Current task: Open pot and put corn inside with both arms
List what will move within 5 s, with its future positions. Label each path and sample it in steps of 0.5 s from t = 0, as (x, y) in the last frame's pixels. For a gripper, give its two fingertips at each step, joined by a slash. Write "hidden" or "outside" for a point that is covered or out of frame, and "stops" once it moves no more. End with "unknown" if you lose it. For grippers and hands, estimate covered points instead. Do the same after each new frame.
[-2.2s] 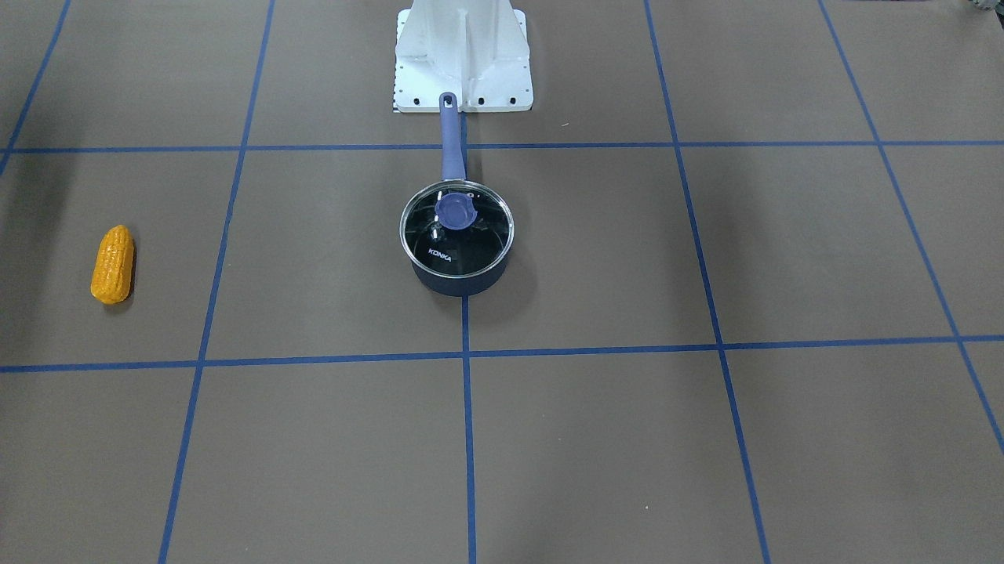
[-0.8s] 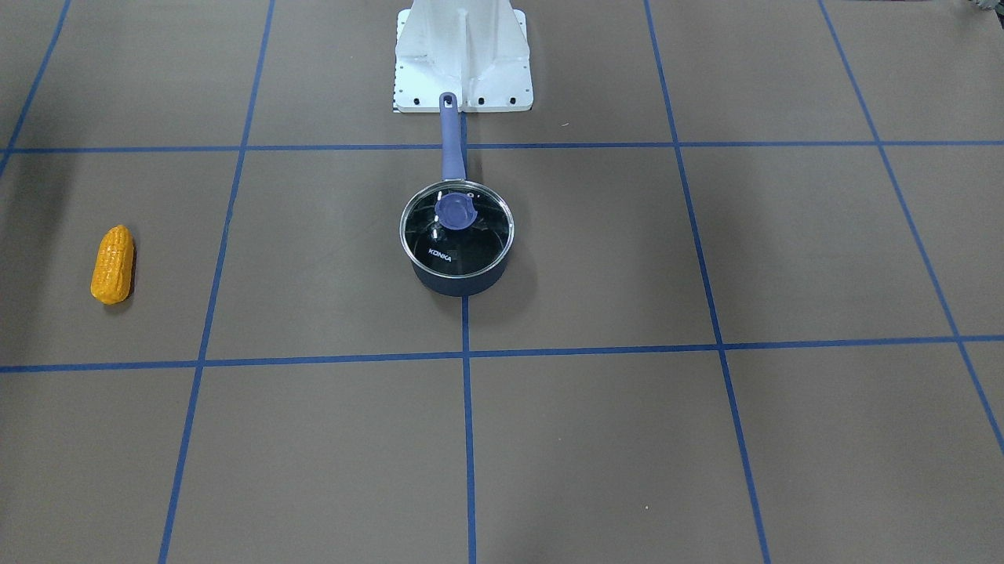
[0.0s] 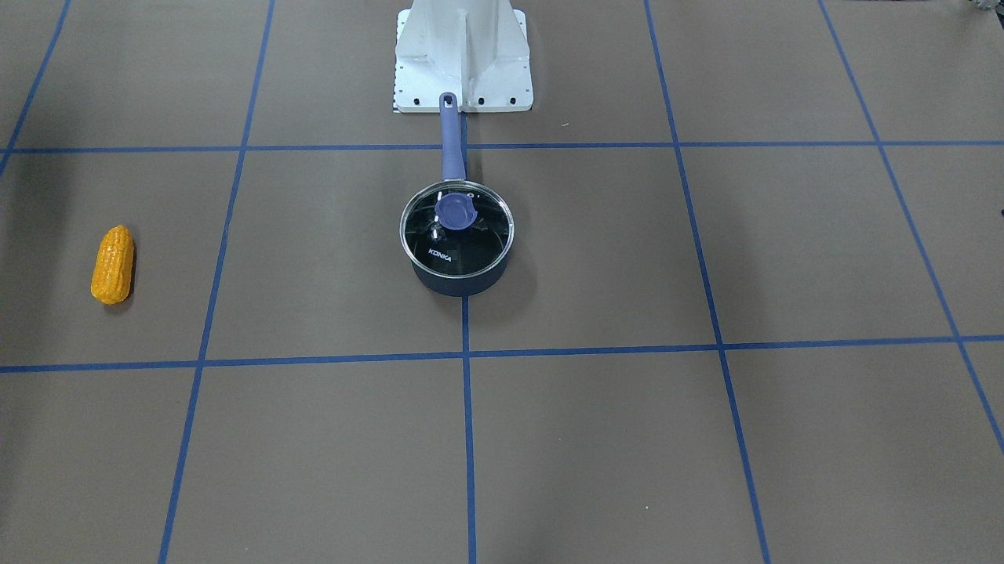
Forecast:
robot's left gripper: outside (838, 237)/(767, 231) (657, 198)/(589, 198) (567, 175)/(501, 176) (513, 172)/(449, 176) (496, 192)/(434, 198) (487, 210)/(428, 217) (488, 222)/(430, 229) (485, 225)/(427, 232) stops
robot's right gripper: outside outside (38, 241)/outside (96, 246)/(38, 252) (115, 268)/(57, 274) (137, 269)/(80, 275) (144, 267)/(88, 274) (148, 269)/(95, 276) (142, 276)/(116, 279) (146, 276)/(119, 279) (137, 284)/(111, 287)

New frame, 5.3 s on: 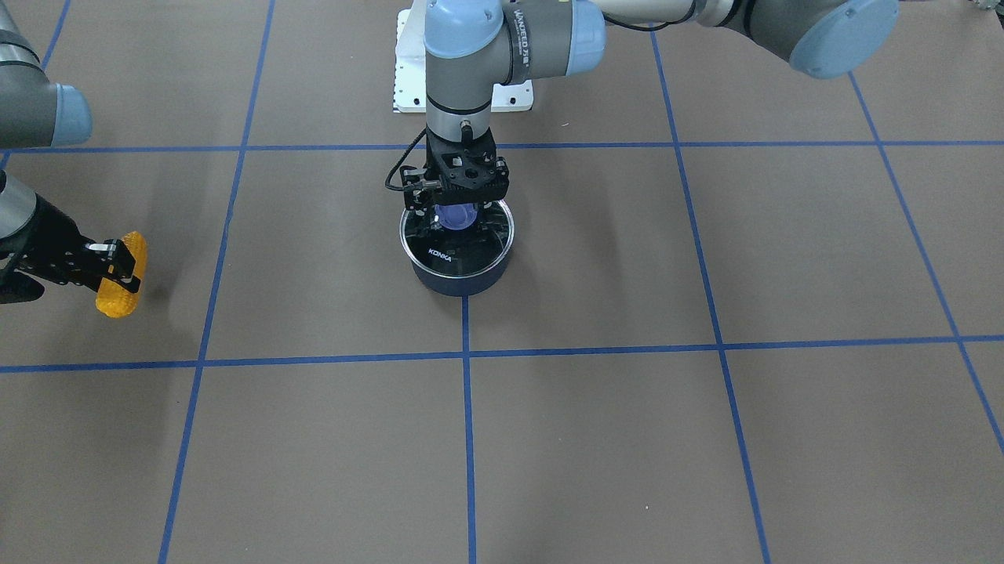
yellow corn cob: (121, 276) (122, 280) (181, 278) (251, 252) (322, 222) (393, 192) (411, 194) (422, 200) (433, 206) (437, 215) (439, 224)
glass lid with blue knob: (457, 227) (449, 223) (508, 222) (589, 237) (674, 254) (760, 270) (782, 266) (795, 259) (808, 251) stops
robot's left gripper: (478, 219)/(426, 224) (466, 213)/(428, 215) (522, 211)/(481, 210) (645, 236)/(604, 232) (723, 256)/(684, 249) (784, 269)/(747, 261) (809, 266)/(775, 256) (822, 256)/(789, 247) (830, 250)/(797, 242) stops
robot's right gripper: (130, 290)/(104, 293) (132, 295)/(105, 297) (190, 294)/(164, 294) (285, 263)/(258, 261) (346, 229)/(318, 226) (411, 204)/(383, 200) (435, 203)/(408, 197) (440, 208)/(413, 202) (449, 217)/(422, 212) (453, 234)/(427, 230) (453, 236)/(427, 232)

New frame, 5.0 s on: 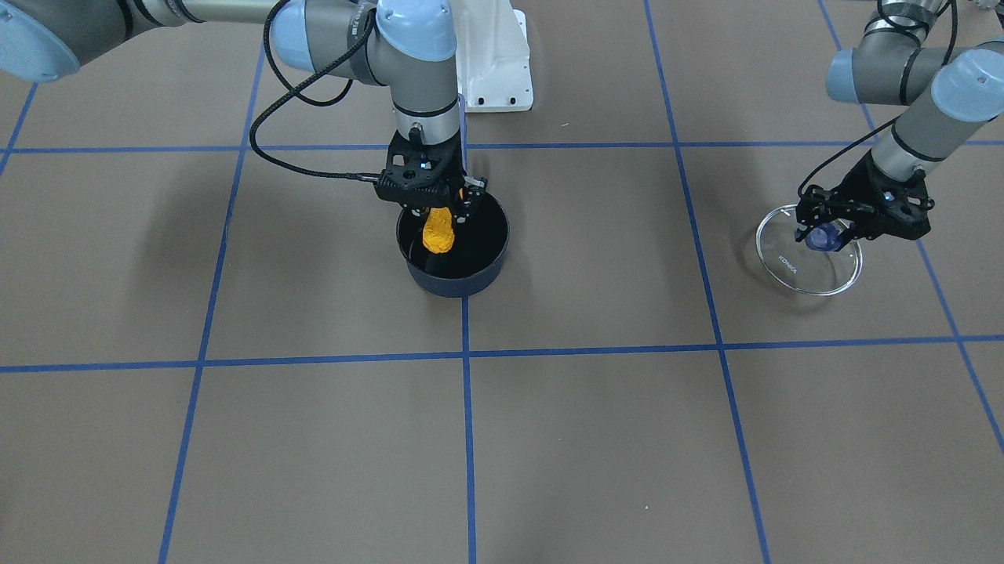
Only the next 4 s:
yellow corn cob: (439, 224) (440, 227) (440, 230) (437, 239) stops
robot's left gripper: (831, 248)/(798, 240) (833, 248)/(796, 239) (840, 246)/(790, 233) (845, 244)/(795, 229) (926, 243)/(872, 224) outside/(955, 226) outside outside outside
robot's right gripper: (453, 236)/(427, 232) (453, 238)/(426, 234) (456, 240)/(428, 236) (458, 249)/(399, 244) (343, 296)/(273, 299) (126, 320)/(43, 334) outside outside outside

